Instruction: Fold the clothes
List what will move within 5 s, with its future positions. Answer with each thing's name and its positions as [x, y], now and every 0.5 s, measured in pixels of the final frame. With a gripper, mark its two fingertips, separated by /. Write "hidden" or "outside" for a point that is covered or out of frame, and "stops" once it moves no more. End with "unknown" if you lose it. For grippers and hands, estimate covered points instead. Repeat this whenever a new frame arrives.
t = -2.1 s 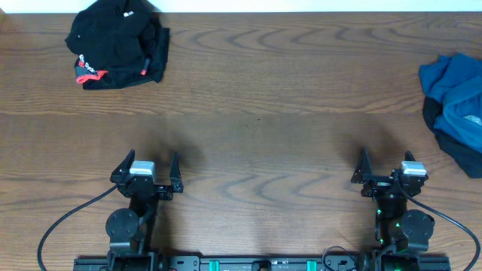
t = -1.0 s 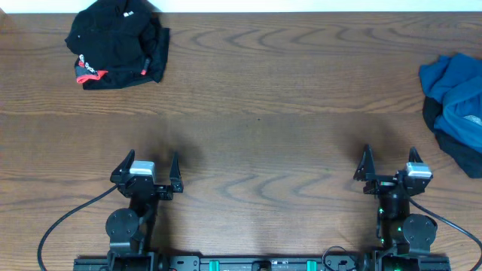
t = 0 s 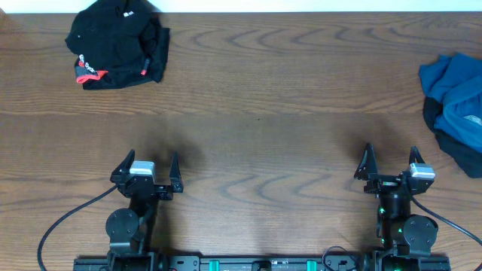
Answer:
robot's right gripper: [369, 144]/[411, 147] [369, 144]/[411, 147] [368, 143]/[410, 143] [372, 141]/[416, 141] [379, 113]/[428, 109] [359, 67]/[399, 63] [347, 66]/[386, 61] [326, 70]/[365, 61] [303, 55]/[345, 39] [323, 56]/[369, 44] [402, 75]/[440, 79]

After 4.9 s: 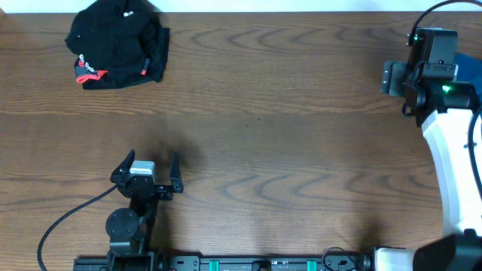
blue polo shirt: [456, 99] [456, 99] [456, 99] [456, 99] [460, 98] [440, 103] [380, 117] [324, 109] [324, 117] stops
robot's left gripper: [137, 145]/[178, 151] [137, 145]/[178, 151] [137, 145]/[178, 151] [137, 145]/[178, 151] [137, 145]/[178, 151] [137, 145]/[178, 151] [137, 145]/[178, 151] [137, 145]/[178, 151] [137, 145]/[178, 151] [137, 145]/[178, 151] [154, 141]/[193, 155]
robot's right gripper: [395, 72]/[436, 75] [424, 95]/[456, 102] [447, 102]/[473, 111] [442, 112]/[444, 112] [472, 74]/[472, 74] outside outside [255, 27]/[259, 27] [257, 41]/[290, 38] [357, 74]/[403, 84] [380, 104]/[423, 123]

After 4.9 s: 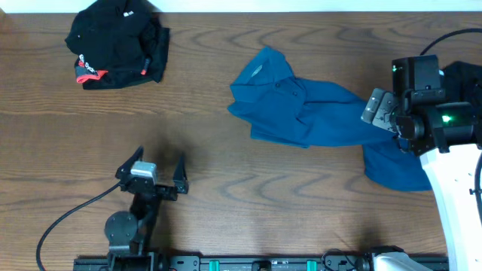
robot's left gripper: [144, 143]/[185, 151] [163, 139]/[203, 166] [156, 115]/[204, 160] [170, 72]/[208, 95] [203, 102]/[244, 111] [238, 121]/[273, 121] [246, 124]/[279, 123] [249, 127]/[281, 125] [259, 128]/[277, 127] [267, 130]/[268, 129] [266, 130]/[267, 130]
robot's right gripper: [376, 105]/[419, 122] [388, 100]/[428, 123] [386, 102]/[426, 125] [386, 104]/[426, 127] [386, 104]/[426, 126] [386, 108]/[426, 130] [386, 108]/[426, 131] [388, 113]/[429, 135] [391, 115]/[432, 137] [412, 129]/[449, 159] [419, 144]/[440, 180]

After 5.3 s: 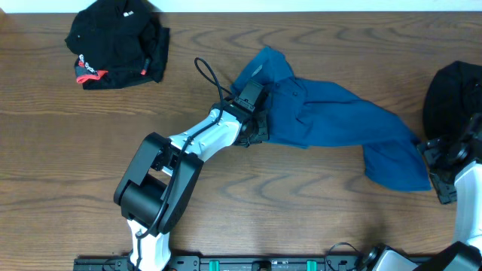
blue polo shirt: [325, 120] [325, 120] [325, 120] [325, 122] [325, 128] [330, 131] [326, 137] [327, 145] [316, 157] [301, 164] [299, 163]
robot's left gripper: [266, 130]/[267, 130] [266, 132]/[266, 132] [265, 132]/[266, 132] [266, 132]/[266, 132] [259, 138]/[260, 138] [251, 123]/[252, 123] [218, 123]/[219, 123] [207, 120]/[208, 120] [194, 119]/[195, 119] [203, 112]/[204, 112] [213, 106]/[214, 106]
robot's right gripper: [427, 153]/[443, 189] [413, 160]/[424, 189] [413, 162]/[425, 188] [413, 168]/[417, 178] [429, 165]/[430, 166] [442, 158]/[444, 160] [446, 154]/[447, 155] [466, 144]/[468, 147] [447, 131]/[469, 157] [377, 143]/[385, 164] [318, 146]/[331, 160]

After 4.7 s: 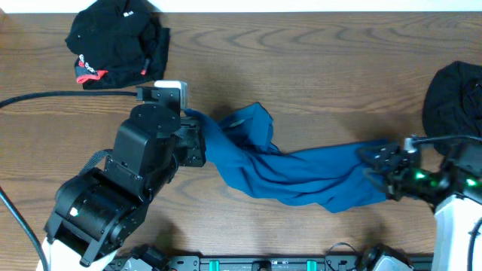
blue polo shirt: [301, 164] [298, 163] [284, 159] [271, 156] [264, 156] [264, 156] [264, 155] [264, 154] [261, 151] [259, 145] [255, 138]
robot's left gripper: [204, 109]/[205, 109] [204, 100]/[205, 100] [170, 89]/[171, 88] [146, 82]/[147, 82] [145, 82]/[146, 81] [149, 82]/[150, 82] [147, 87]/[148, 87] [147, 88]/[148, 87] [137, 85]/[139, 84] [116, 85]/[118, 85] [99, 82]/[100, 82]
robot's right gripper: [358, 150]/[364, 169] [295, 153]/[312, 168] [283, 153]/[301, 172] [282, 159]/[306, 161] [256, 194]/[277, 172] [263, 193]/[280, 174] [272, 179]/[283, 169] [278, 164]/[281, 162] [299, 156]/[299, 156] [335, 126]/[335, 126] [356, 104]/[356, 104]

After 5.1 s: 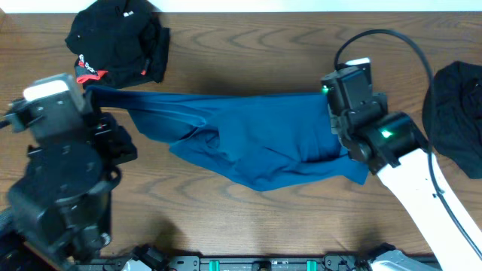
blue polo shirt: [255, 136] [273, 142] [315, 153] [324, 152] [331, 151] [331, 151] [331, 151] [331, 151] [331, 150] [330, 147] [333, 145]
robot's left gripper: [92, 81]/[94, 81] [44, 80]/[45, 80] [49, 84]/[83, 78] [161, 79]/[212, 81] [216, 110]/[256, 115] [215, 125]/[251, 129] [198, 121]/[233, 120] [197, 122]/[232, 122] [200, 126]/[236, 125] [268, 131]/[301, 139] [310, 158]/[338, 167]
robot's right gripper: [358, 100]/[358, 100] [391, 99]/[391, 99] [387, 92]/[388, 92] [375, 77]/[409, 78] [376, 106]/[424, 115] [333, 136]/[370, 148] [320, 139]/[351, 152] [324, 137]/[340, 145] [339, 138]/[339, 138] [355, 100]/[355, 100] [365, 99]/[365, 99]

